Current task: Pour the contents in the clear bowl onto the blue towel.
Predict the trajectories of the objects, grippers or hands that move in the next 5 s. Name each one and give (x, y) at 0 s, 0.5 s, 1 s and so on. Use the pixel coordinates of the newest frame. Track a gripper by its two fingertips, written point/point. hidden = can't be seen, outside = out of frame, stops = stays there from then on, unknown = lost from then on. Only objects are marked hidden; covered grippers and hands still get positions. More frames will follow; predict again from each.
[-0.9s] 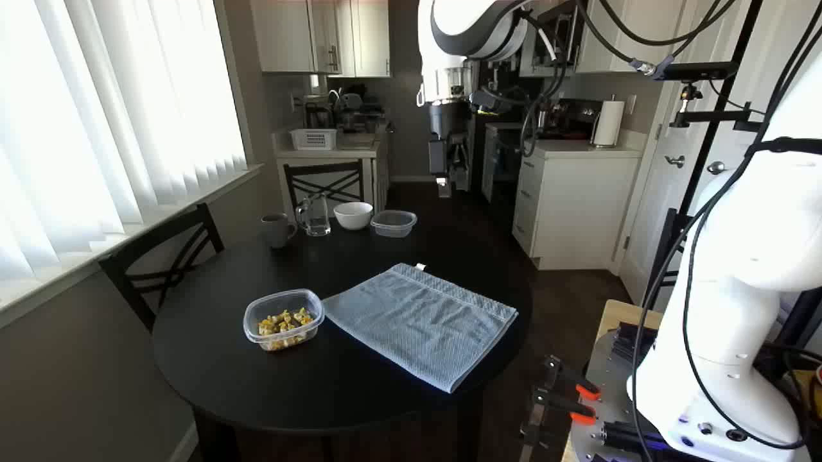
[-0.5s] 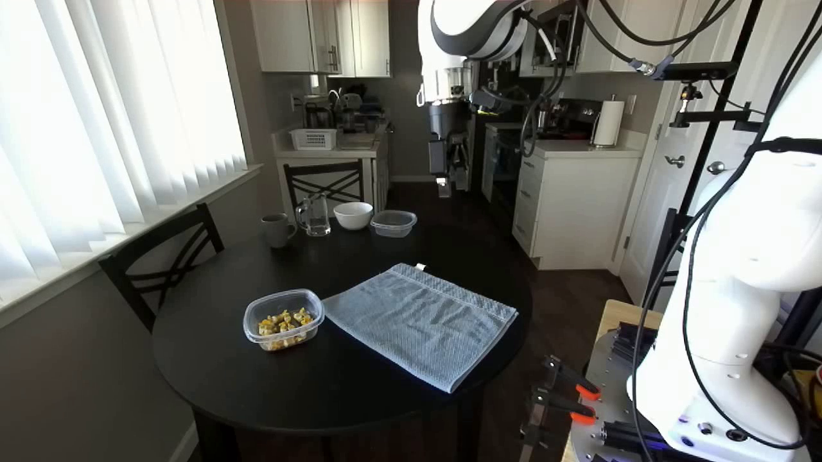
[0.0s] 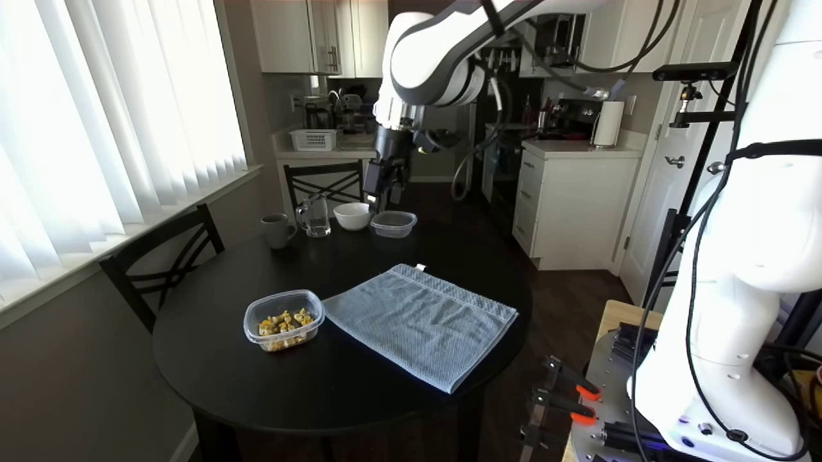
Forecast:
clear plastic bowl: (284, 320) (284, 320) (284, 320) (284, 320) (284, 320) (284, 320) (286, 319) (282, 313) (292, 303) (309, 292) (346, 272)
yellow popcorn pieces: (285, 326) (285, 326) (285, 326) (285, 326) (285, 326) (285, 326) (286, 325) (284, 319) (294, 308) (311, 296) (349, 273)
gripper: (396, 202)/(375, 211) (335, 261)/(304, 266) (331, 265)/(297, 269) (348, 279)/(314, 292) (341, 295)/(307, 309) (330, 296)/(296, 306) (332, 301)/(309, 306) (316, 301)/(309, 302) (312, 301)/(310, 301) (330, 283)/(328, 284) (373, 242)/(371, 243)

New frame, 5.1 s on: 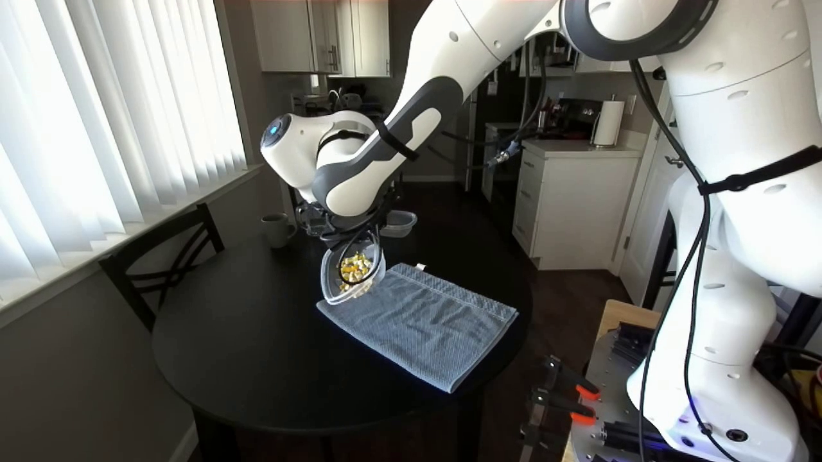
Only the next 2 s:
clear plastic bowl: (352, 268) (393, 259) (407, 252) (417, 243) (419, 237)
yellow popcorn pieces: (356, 269) (393, 262) (399, 267) (394, 291) (392, 298)
gripper: (378, 239)/(376, 241) (409, 226)/(408, 227) (418, 223)/(417, 224) (422, 214)/(421, 215) (421, 209)/(421, 210)

